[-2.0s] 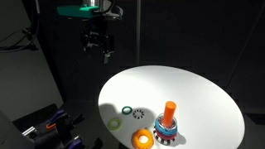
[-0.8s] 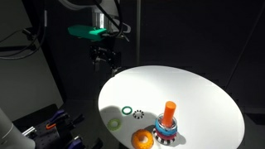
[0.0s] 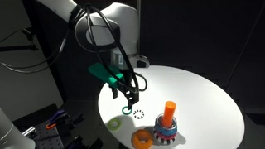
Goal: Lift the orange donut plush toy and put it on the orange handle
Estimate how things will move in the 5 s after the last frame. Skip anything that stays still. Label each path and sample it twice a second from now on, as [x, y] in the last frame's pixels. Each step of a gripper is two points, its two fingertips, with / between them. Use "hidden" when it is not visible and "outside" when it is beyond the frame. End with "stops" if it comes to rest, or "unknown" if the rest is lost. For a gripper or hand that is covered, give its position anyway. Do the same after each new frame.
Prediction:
orange donut ring: [143, 139] [143, 139] [143, 139] [143, 139] [143, 139] [143, 139] [143, 139] [143, 139] [143, 137] [146, 128] [150, 111]
gripper: [129, 108]/[116, 98] [132, 118]/[119, 107] [133, 119]/[120, 108] [138, 125]/[125, 113] [139, 134]/[127, 121] [142, 136]/[130, 123] [144, 138]/[131, 125] [142, 140]/[130, 127] [138, 136]/[133, 131] [142, 125]/[139, 123] [146, 109]/[144, 107]

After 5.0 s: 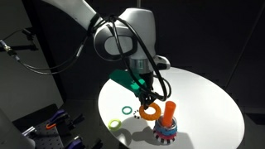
orange donut ring: [150, 111] [157, 100] [167, 102] [173, 105] [174, 105] [173, 105] [172, 104] [171, 104] [171, 106] stops
gripper: [146, 109]/[144, 107] [153, 97]/[150, 96] [163, 99]/[160, 97] [169, 103]/[166, 101] [169, 102]/[167, 100] [168, 101]/[166, 99] [168, 100]/[165, 98] [168, 100]/[164, 97] [173, 102]/[160, 92] [174, 102]/[158, 90] [172, 99]/[157, 88]

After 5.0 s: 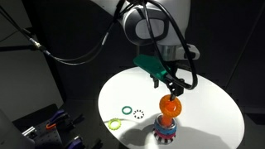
orange donut ring: [170, 106] [170, 106] [170, 106] [170, 106] [170, 106] [171, 106] [171, 106] [170, 106] [170, 106] [168, 114] [167, 118]
gripper: [172, 99]/[157, 88] [170, 98]/[156, 86] [169, 98]/[155, 86] [167, 99]/[153, 87] [166, 100]/[153, 88] [169, 102]/[155, 89] [173, 102]/[158, 89] [178, 103]/[162, 89] [182, 104]/[166, 91] [181, 108]/[165, 95] [177, 108]/[162, 95]

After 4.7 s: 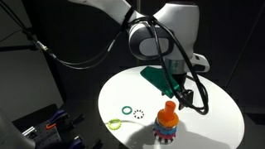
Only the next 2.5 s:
gripper: [180, 108]/[165, 95] [173, 107]/[158, 94] [163, 107]/[147, 92] [154, 99]/[137, 86] [144, 86]/[129, 76] [132, 75]/[120, 67]

